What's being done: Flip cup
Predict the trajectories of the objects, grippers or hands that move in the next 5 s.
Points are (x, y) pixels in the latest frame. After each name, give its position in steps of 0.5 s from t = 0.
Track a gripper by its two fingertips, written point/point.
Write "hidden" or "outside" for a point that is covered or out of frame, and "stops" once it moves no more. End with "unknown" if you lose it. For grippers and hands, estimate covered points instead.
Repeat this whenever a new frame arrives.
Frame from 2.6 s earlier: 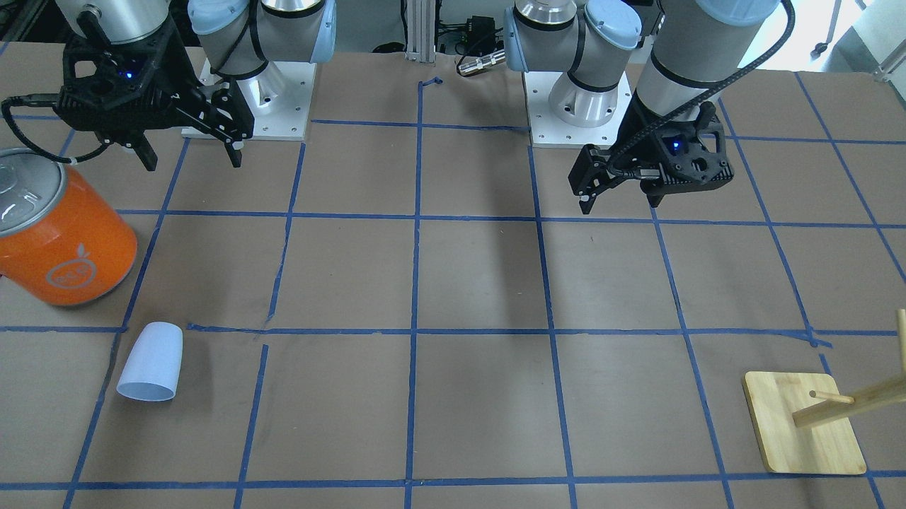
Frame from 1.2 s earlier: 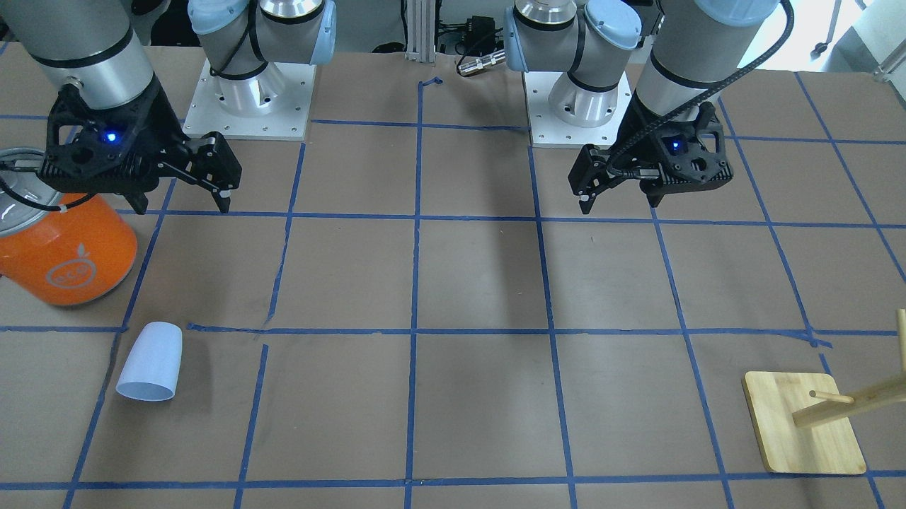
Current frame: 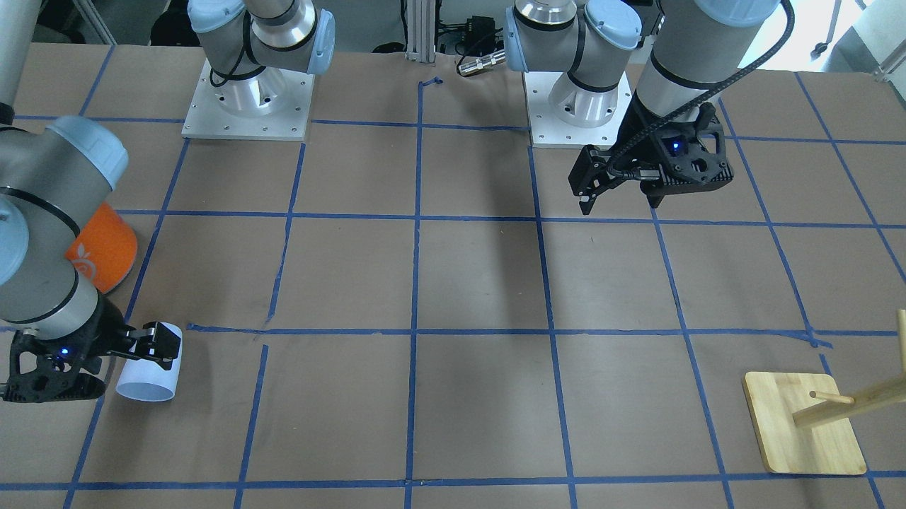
light blue cup: (150, 362) (150, 362) (150, 362) (150, 362) (149, 362) (148, 362) (229, 354) (330, 343) (384, 338) (407, 336) (431, 333)
robot's left gripper: (647, 204)/(585, 210) (648, 203)/(586, 209) (650, 201)/(588, 208) (653, 201)/(591, 207) (653, 201)/(591, 207) (655, 200)/(592, 207) (659, 200)/(597, 208) (659, 200)/(597, 208) (660, 200)/(597, 208) (663, 200)/(600, 208) (671, 199)/(607, 209)
robot's right gripper: (167, 365)/(101, 368) (165, 381)/(101, 385) (174, 382)/(113, 385) (180, 382)/(120, 385) (184, 383)/(126, 386) (177, 384)/(126, 387) (250, 368)/(194, 384) (390, 334)/(352, 368) (446, 318)/(430, 357) (460, 309)/(457, 348) (463, 313)/(463, 352)

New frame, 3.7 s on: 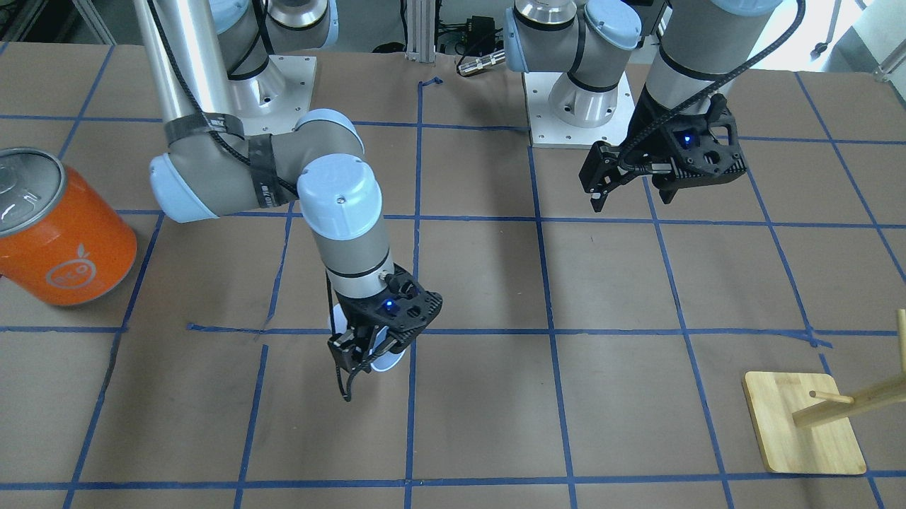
light blue cup: (369, 339) (393, 337) (417, 335) (440, 332) (446, 334) (449, 337) (450, 340) (450, 342) (450, 344) (450, 344) (457, 345)
robot's left gripper: (660, 200)/(597, 208) (660, 200)/(598, 208) (667, 200)/(604, 209) (674, 200)/(610, 209) (673, 195)/(610, 204) (669, 189)/(607, 198) (668, 196)/(606, 205) (635, 252)/(576, 255) (566, 332)/(515, 329) (513, 357)/(466, 351) (488, 353)/(445, 349)
robot's right gripper: (420, 325)/(392, 362) (451, 315)/(440, 355) (463, 311)/(462, 350) (462, 313)/(462, 351) (461, 311)/(461, 351) (464, 308)/(455, 353) (423, 293)/(402, 341) (313, 225)/(262, 268) (263, 144)/(192, 173) (251, 134)/(172, 149) (239, 137)/(159, 140)

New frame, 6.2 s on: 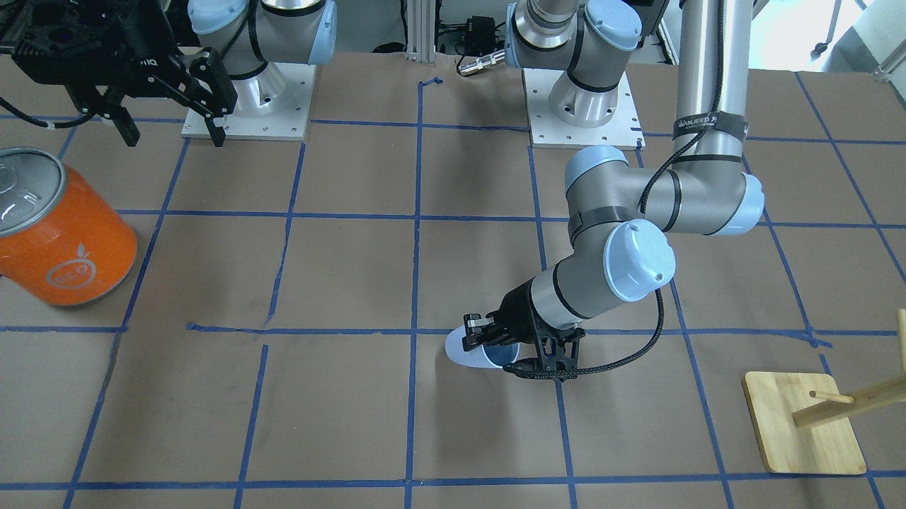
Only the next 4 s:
light blue cup: (481, 348) (564, 368) (640, 386) hidden hidden hidden (651, 407) stops
robot's left gripper: (476, 349)/(474, 349) (539, 363)/(536, 363) (630, 388)/(626, 388) (638, 412)/(634, 412) (642, 413)/(621, 412) (680, 367)/(617, 366) (707, 259)/(637, 260) (688, 191)/(618, 190) (672, 170)/(604, 168)

